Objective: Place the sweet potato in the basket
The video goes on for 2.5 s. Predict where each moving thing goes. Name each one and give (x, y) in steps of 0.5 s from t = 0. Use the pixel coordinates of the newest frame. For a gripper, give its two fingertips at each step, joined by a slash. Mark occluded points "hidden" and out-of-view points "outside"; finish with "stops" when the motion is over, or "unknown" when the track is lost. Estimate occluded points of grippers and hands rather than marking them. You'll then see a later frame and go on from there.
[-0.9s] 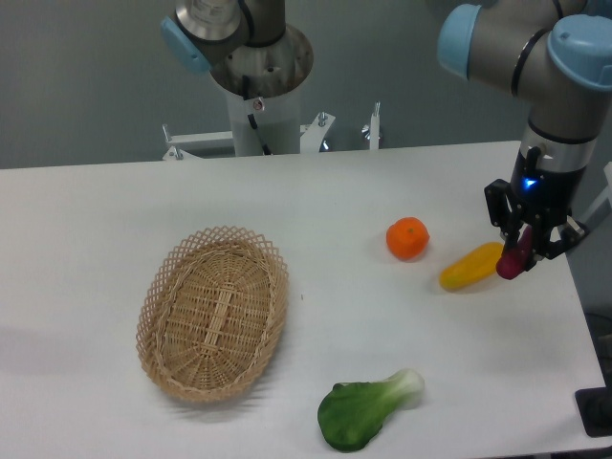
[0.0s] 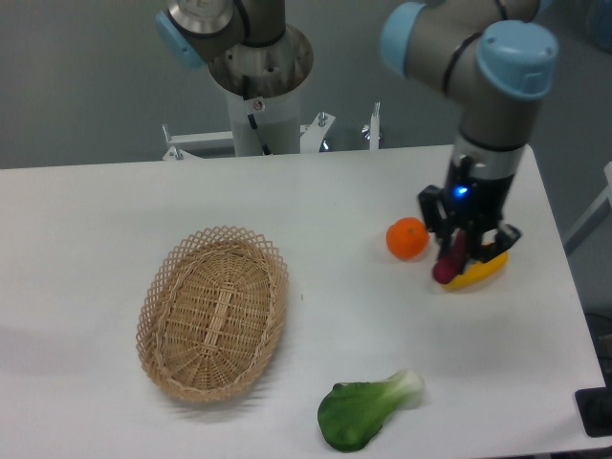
purple sweet potato: (451, 258) (354, 280) (257, 301) (209, 313) (228, 323) (248, 330)
gripper: (460, 264)/(451, 259) (357, 298)/(348, 294) (242, 312)/(234, 309) (210, 328)/(202, 324) (225, 335)/(192, 314) (271, 352)/(223, 332)

